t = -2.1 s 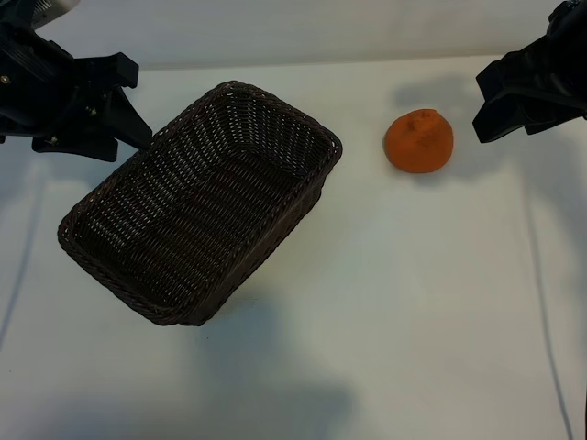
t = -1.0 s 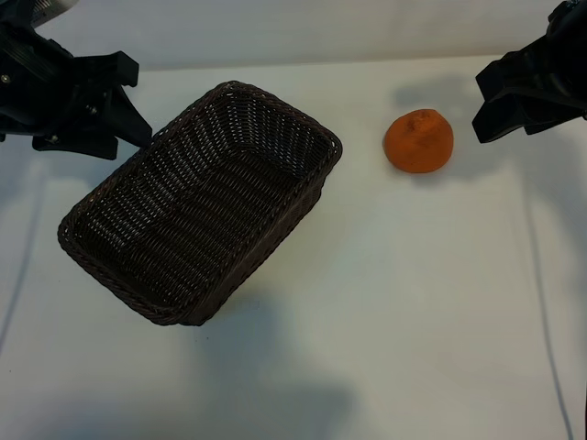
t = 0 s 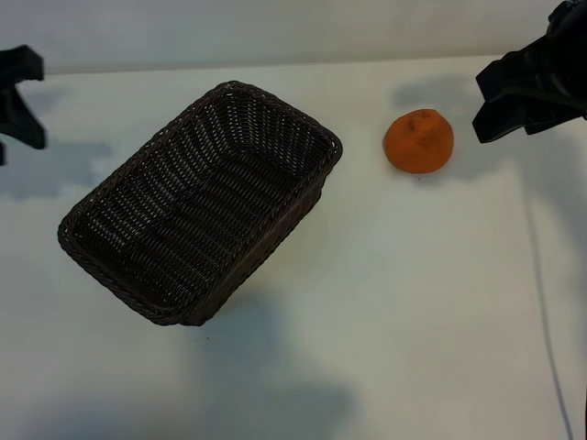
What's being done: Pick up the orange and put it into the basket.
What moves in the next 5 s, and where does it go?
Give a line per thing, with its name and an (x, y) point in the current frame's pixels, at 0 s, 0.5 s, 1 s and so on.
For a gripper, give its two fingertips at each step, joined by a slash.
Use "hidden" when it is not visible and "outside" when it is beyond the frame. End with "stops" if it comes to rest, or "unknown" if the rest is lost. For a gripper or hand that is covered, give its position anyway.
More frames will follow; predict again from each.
dark brown wicker basket: (200, 203) (200, 203) (200, 203) (200, 203) (200, 203) (200, 204) (202, 205) (211, 209) (220, 203) (222, 164) (216, 174)
robot's left gripper: (8, 154)/(48, 139) outside/(29, 196) (15, 259)/(52, 235) (20, 237)/(54, 213) (56, 268)/(87, 243) (76, 266)/(105, 241) (87, 281)/(110, 260) (96, 274)/(106, 263) (93, 241)/(105, 232) (85, 198)/(97, 189) (78, 174)/(91, 168)

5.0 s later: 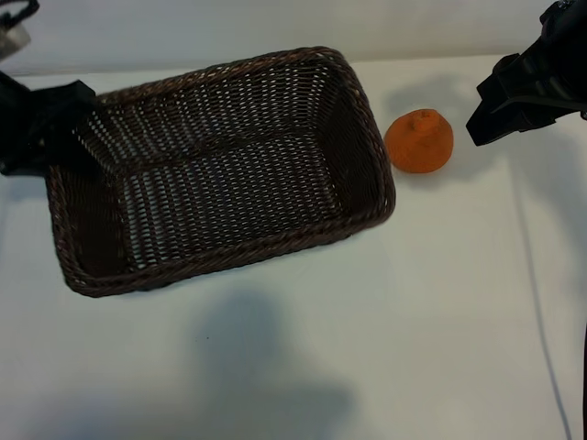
dark brown wicker basket: (218, 172) (194, 188) (220, 181) (272, 196) (273, 190) (278, 199) (283, 207) stops
robot's left gripper: (79, 178)/(92, 172) (54, 161)/(68, 158) (77, 169)/(90, 165) (143, 184)/(156, 181) (146, 178)/(159, 175) (163, 180)/(175, 178) (173, 190)/(184, 187) (175, 192)/(186, 190) (169, 191)/(199, 184) (165, 193)/(200, 184) (130, 176)/(170, 169)

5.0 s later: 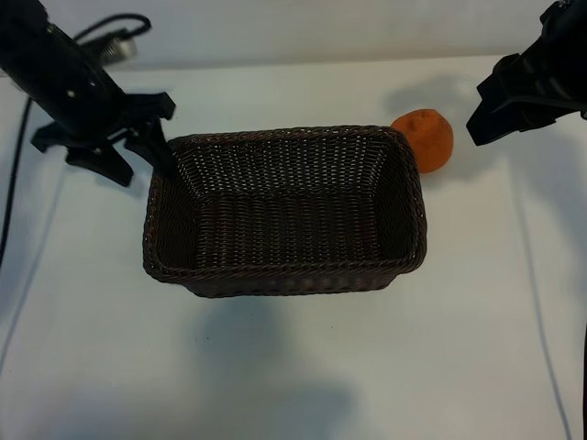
robot's left gripper: (134, 180)/(173, 172) (101, 126)/(144, 118) (110, 123)/(152, 114) (99, 142)/(143, 132) (90, 155)/(135, 147) stops
robot's right gripper: (476, 134)/(512, 123) (476, 134)/(512, 123) (476, 134)/(512, 123) (476, 134)/(512, 123) (475, 130)/(511, 118) (441, 105)/(475, 96) (427, 98)/(461, 90) (418, 114)/(449, 107) (413, 118)/(443, 112) (411, 134)/(441, 128) (420, 126)/(425, 124)

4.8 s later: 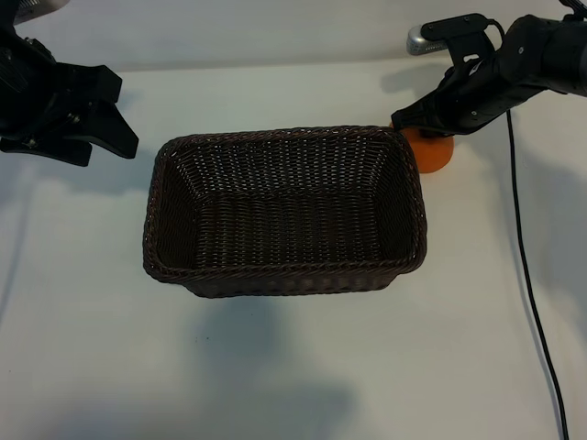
orange: (420, 141) (425, 117) (492, 89) (480, 129) (469, 168) (453, 208) (356, 240) (298, 232) (300, 196) (304, 209) (305, 223)
robot's right gripper: (422, 133)/(429, 132) (424, 102)/(429, 101) (497, 62)/(503, 60) (542, 83)/(549, 81) (541, 170)/(547, 168) (457, 181)/(462, 179) (318, 222)/(324, 219) (291, 211)/(297, 208) (284, 159)/(289, 155) (289, 195)/(294, 191) (287, 207)/(295, 201)

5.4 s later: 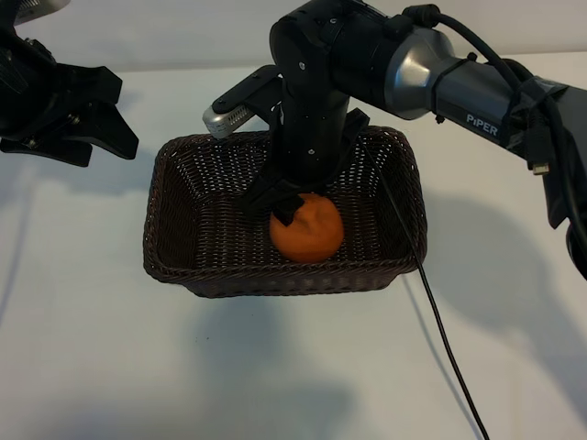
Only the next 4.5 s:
robot's right gripper: (279, 220)/(311, 195) (266, 161)/(301, 138) (290, 177)/(320, 157) (307, 164)/(337, 142) (406, 146)/(439, 130) (510, 136)/(547, 125) (519, 181)/(556, 170) (512, 183)/(548, 173) (529, 164)/(567, 153) (530, 164)/(568, 153)

